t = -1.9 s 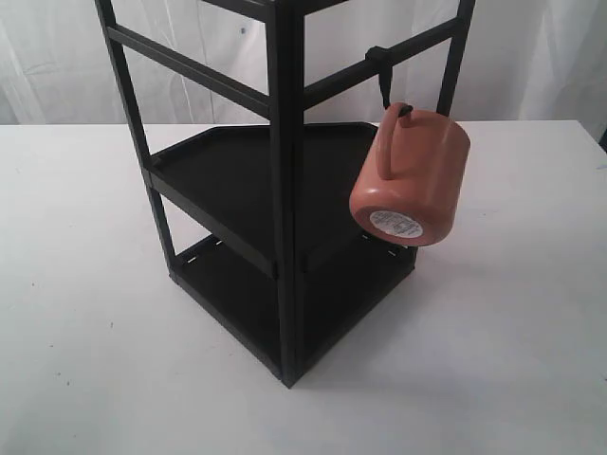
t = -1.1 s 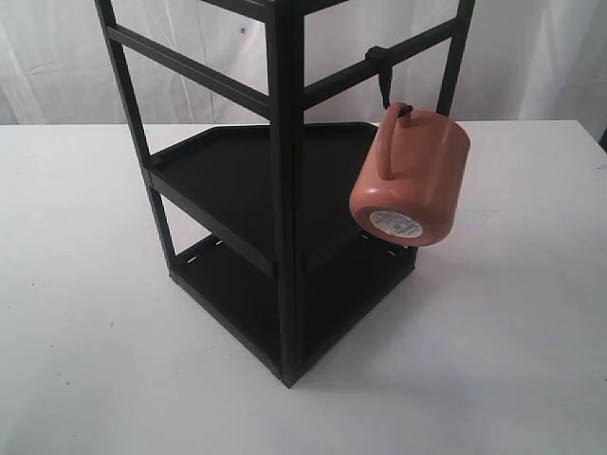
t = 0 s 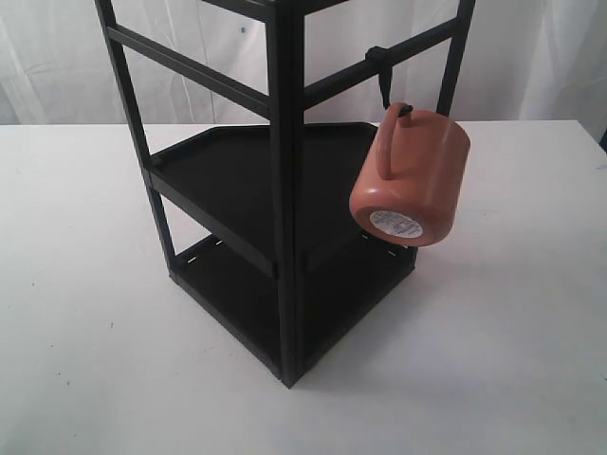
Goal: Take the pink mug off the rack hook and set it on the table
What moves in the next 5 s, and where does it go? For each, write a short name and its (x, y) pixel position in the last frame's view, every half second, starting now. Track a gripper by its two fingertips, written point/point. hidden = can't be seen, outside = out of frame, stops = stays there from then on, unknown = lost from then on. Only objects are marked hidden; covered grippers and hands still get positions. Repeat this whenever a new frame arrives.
robot's right gripper: outside outside outside outside outside (485, 120)/(486, 120) (401, 110)/(422, 119) (372, 130)/(391, 138) (366, 149)/(370, 150) (367, 146)/(371, 147) (372, 152)/(375, 153)

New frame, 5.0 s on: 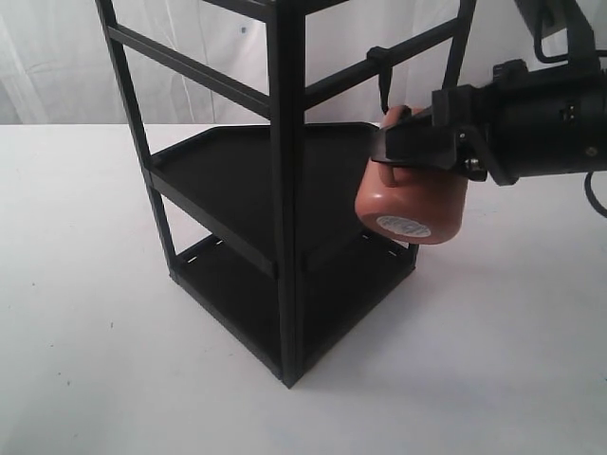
pink mug: (413, 176) (497, 187) (574, 198) (601, 206) (589, 213) (541, 226) (479, 254) (453, 285) (445, 311) (445, 318) (444, 319)
robot's right gripper: (372, 152)/(375, 153) (444, 117)/(449, 116) (528, 199)/(535, 197) (557, 212)/(564, 210) (553, 227)/(560, 226) (468, 210)/(474, 207) (416, 275)/(421, 271) (399, 318)/(403, 314) (393, 342)/(397, 338) (390, 350)/(401, 338) (390, 350)/(401, 338)

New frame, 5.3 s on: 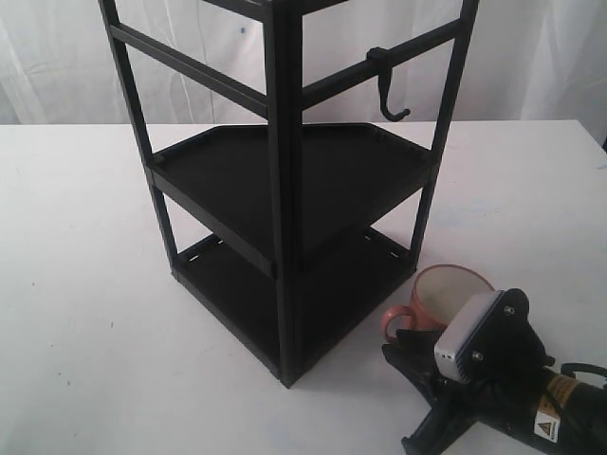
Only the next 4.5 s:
robot's right gripper: (387, 352)/(400, 337) (360, 351)/(374, 330) (484, 251)/(485, 251) (554, 288)/(555, 288) (571, 281)/(571, 281) outside outside stops

